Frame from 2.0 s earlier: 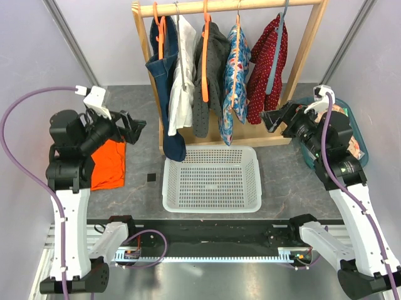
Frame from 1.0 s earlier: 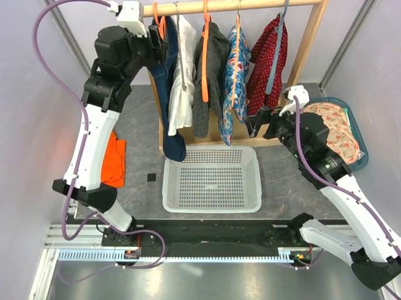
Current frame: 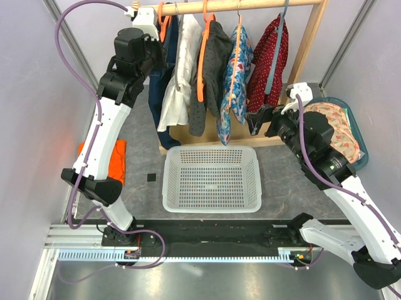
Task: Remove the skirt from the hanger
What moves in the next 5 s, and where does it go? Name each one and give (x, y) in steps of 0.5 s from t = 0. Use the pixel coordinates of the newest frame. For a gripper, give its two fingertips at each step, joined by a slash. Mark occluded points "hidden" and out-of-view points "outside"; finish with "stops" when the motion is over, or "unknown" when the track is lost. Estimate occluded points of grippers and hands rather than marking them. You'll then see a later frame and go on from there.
blue denim skirt: (163, 84) (154, 94) (143, 134) (142, 154) (142, 156) (143, 155) (163, 149) (164, 156) (200, 149) (241, 143) (232, 162)
orange plastic hanger: (162, 44) (151, 56) (138, 107) (138, 132) (138, 134) (139, 133) (145, 130) (152, 130) (142, 121) (122, 108) (129, 98)
grey hanger with metal hook: (178, 47) (179, 47) (182, 47) (184, 47) (185, 47) (185, 45) (184, 41) (184, 41) (184, 42) (185, 45) (185, 46)
orange plastic hanger: (204, 51) (205, 51) (209, 50) (211, 50) (212, 49) (212, 49) (214, 46) (214, 46) (213, 47) stops
robot's left gripper: (163, 50)/(164, 50) (156, 47)/(157, 47) (134, 106)/(136, 107) (138, 140)/(139, 142) (138, 141)/(139, 142) (137, 142)/(139, 143) (150, 135)/(151, 137) (160, 138)/(161, 138) (155, 135)/(155, 136) (117, 133)/(118, 133) (137, 95)/(138, 95)
robot's right gripper: (247, 114)/(270, 109) (248, 113)/(271, 108) (220, 98)/(242, 90) (195, 90)/(217, 77) (181, 89)/(205, 79) (188, 85)/(188, 85) (153, 92)/(153, 92) (159, 91)/(159, 91) (179, 93)/(179, 93) (272, 73)/(272, 73) (216, 91)/(216, 91)

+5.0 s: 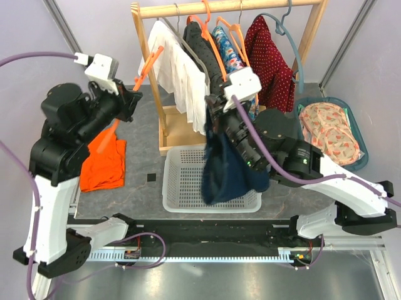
blue denim skirt: (230, 164) (193, 180) (206, 181) (213, 185) (218, 187) stops
orange plastic hanger: (130, 97) (138, 72) (145, 57) (147, 49) (152, 49) (156, 53) (158, 53) (158, 53) (154, 53) (155, 53) (162, 53)
grey hanger with metal hook: (185, 46) (184, 47) (181, 47) (180, 47) (181, 47) (179, 46) (179, 46) (179, 46) (179, 46) (175, 46) (174, 46)
orange plastic hanger: (211, 49) (211, 50) (209, 50) (206, 51) (206, 51) (204, 51) (204, 51) (204, 51) (203, 51) (200, 51) (199, 50)
robot's left gripper: (140, 92)/(140, 92) (145, 64)/(145, 64) (153, 51)/(154, 51) (152, 41)/(152, 41) (153, 43)/(160, 42) (141, 54)/(163, 50) (139, 37)/(163, 38) (182, 34)/(208, 39) (179, 43)/(197, 45) (174, 46)/(194, 47) (171, 43)/(191, 45)
robot's right gripper: (209, 95)/(209, 95) (202, 125)/(202, 125) (237, 131)/(237, 131) (237, 122)/(237, 122) (222, 147)/(222, 147) (204, 172)/(204, 172) (189, 156)/(209, 146) (207, 144)/(226, 136) (215, 145)/(234, 138) (218, 147)/(237, 140) (216, 148)/(235, 142)

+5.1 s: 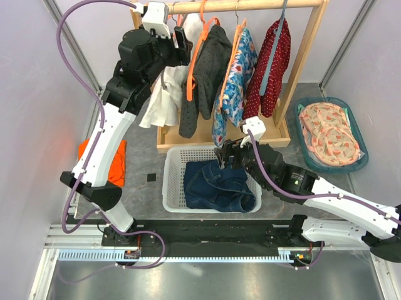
orange plastic hanger: (164, 53) (158, 53) (154, 53) (154, 53) (153, 52) (152, 51) (155, 51) (157, 53) (157, 53) (154, 52) (150, 50)
white skirt: (170, 74) (177, 75) (176, 73) (170, 68) (163, 85) (157, 104) (163, 112) (173, 107) (197, 98) (249, 120) (308, 162)
grey hanger with metal hook: (174, 46) (177, 46) (178, 46) (173, 41) (158, 57) (144, 75) (152, 83) (157, 82) (165, 79) (162, 75) (156, 73)
orange plastic hanger: (199, 50) (202, 51) (202, 50) (198, 50) (203, 50) (208, 51) stops
robot's left gripper: (170, 42)/(191, 44) (173, 46)/(190, 47) (182, 51)/(182, 51) (177, 40)/(177, 40) (153, 75)/(153, 75) (129, 99)/(129, 99) (139, 104)/(139, 104) (139, 103)/(139, 103) (151, 96)/(151, 96) (149, 93)/(149, 93) (145, 91)/(145, 91)
robot's right gripper: (216, 149)/(234, 142) (217, 150)/(236, 143) (219, 148)/(237, 143) (220, 148)/(238, 142) (211, 136)/(233, 129) (178, 138)/(196, 126) (159, 137)/(173, 125) (162, 114)/(162, 114) (271, 99)/(271, 99) (331, 88)/(331, 88) (278, 91)/(278, 91)

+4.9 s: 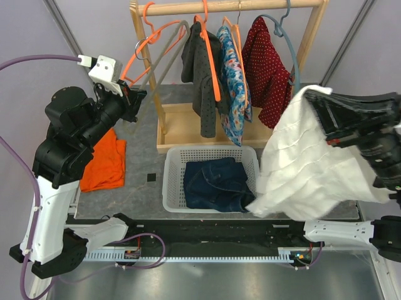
white skirt: (313, 163) (272, 159) (224, 155) (193, 149) (200, 166) (201, 179) (202, 179) (202, 180) (204, 181) stops
grey hanger with metal hook: (155, 74) (159, 68) (163, 60) (166, 55) (167, 53) (170, 49) (172, 43) stops
robot's left gripper: (145, 91)/(145, 91) (152, 90)/(152, 90) (162, 72)/(162, 72) (158, 65)/(158, 65) (160, 65)/(160, 65) (165, 58)/(165, 58) (166, 48)/(166, 48) (167, 44)/(167, 44) (153, 52)/(176, 57) (155, 32)/(186, 43) (192, 46)/(217, 56)
robot's right gripper: (305, 87)/(305, 87) (235, 105)/(235, 105) (207, 95)/(207, 95) (185, 78)/(185, 78) (197, 136)/(197, 136) (214, 185)/(214, 185) (209, 194)/(209, 194) (211, 194)/(211, 194) (214, 195)/(214, 195) (208, 199)/(223, 190) (210, 177)/(224, 167)

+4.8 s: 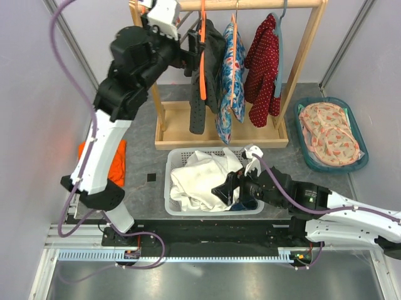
dark grey dotted skirt: (205, 75) (206, 75) (205, 70) (202, 66) (191, 74) (181, 83) (182, 88) (184, 88) (230, 80) (309, 137) (237, 139)
orange plastic hanger: (203, 49) (203, 49) (201, 47) (196, 44) (184, 48) (172, 56) (173, 59) (175, 60) (188, 63) (183, 59) (178, 60)
robot's left gripper: (176, 34)/(204, 44) (195, 50)/(219, 59) (203, 55)/(209, 57) (202, 45)/(203, 45) (180, 50)/(182, 51) (159, 61)/(161, 62) (165, 68)/(167, 69) (166, 68)/(167, 69) (176, 71)/(177, 72) (177, 66)/(178, 67) (171, 68)/(173, 68)
robot's right gripper: (213, 190)/(228, 180) (207, 160)/(209, 159) (216, 178)/(216, 178) (206, 166)/(220, 161) (203, 139)/(221, 130) (165, 131)/(187, 114) (158, 135)/(181, 117) (188, 109)/(188, 109) (293, 72)/(293, 72) (351, 55)/(351, 55) (262, 79)/(262, 79)

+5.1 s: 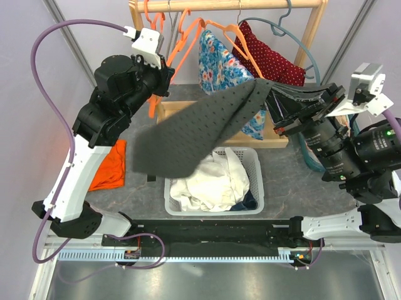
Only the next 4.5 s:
dark grey dotted skirt: (197, 133) (235, 159) (212, 170) (206, 180) stops
orange plastic hanger: (176, 61) (174, 61) (174, 61) (181, 52) (180, 44) (184, 46) (187, 47) (187, 45) (184, 47) (187, 48)
robot's left gripper: (171, 69)/(173, 69) (170, 68)/(172, 68) (169, 68)/(171, 68) (180, 59)/(181, 60) (176, 49)/(178, 49) (179, 53)/(182, 53) (158, 45)/(184, 49) (163, 40)/(189, 45) (195, 43)/(220, 51) (218, 54)/(242, 63)
robot's right gripper: (259, 79)/(259, 79) (242, 89)/(242, 89) (226, 110)/(226, 110) (202, 163)/(202, 163) (209, 177)/(209, 177) (210, 179)/(210, 179) (212, 187)/(233, 180) (215, 164)/(218, 162) (209, 175)/(209, 175) (200, 180)/(214, 175)

